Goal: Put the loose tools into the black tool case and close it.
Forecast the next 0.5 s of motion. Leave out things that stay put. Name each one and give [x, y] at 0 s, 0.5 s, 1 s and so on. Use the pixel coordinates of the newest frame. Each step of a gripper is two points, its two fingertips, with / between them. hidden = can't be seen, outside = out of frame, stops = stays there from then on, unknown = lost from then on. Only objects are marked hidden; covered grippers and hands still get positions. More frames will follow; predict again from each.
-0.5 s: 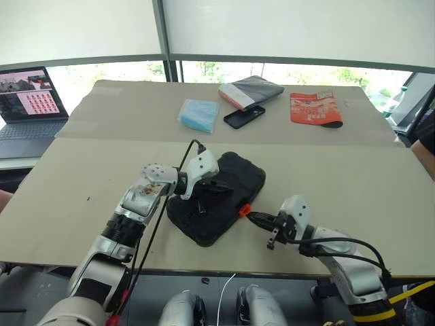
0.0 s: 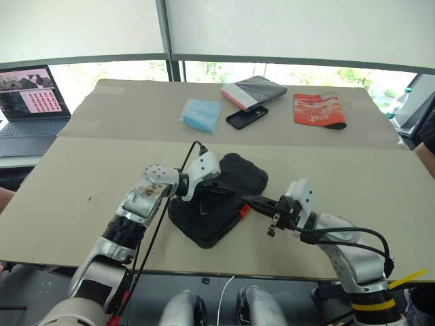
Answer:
left gripper: [232, 186]/[237, 191] [164, 176]/[171, 192]
right gripper: [243, 197]/[243, 200] [301, 197]/[292, 210]

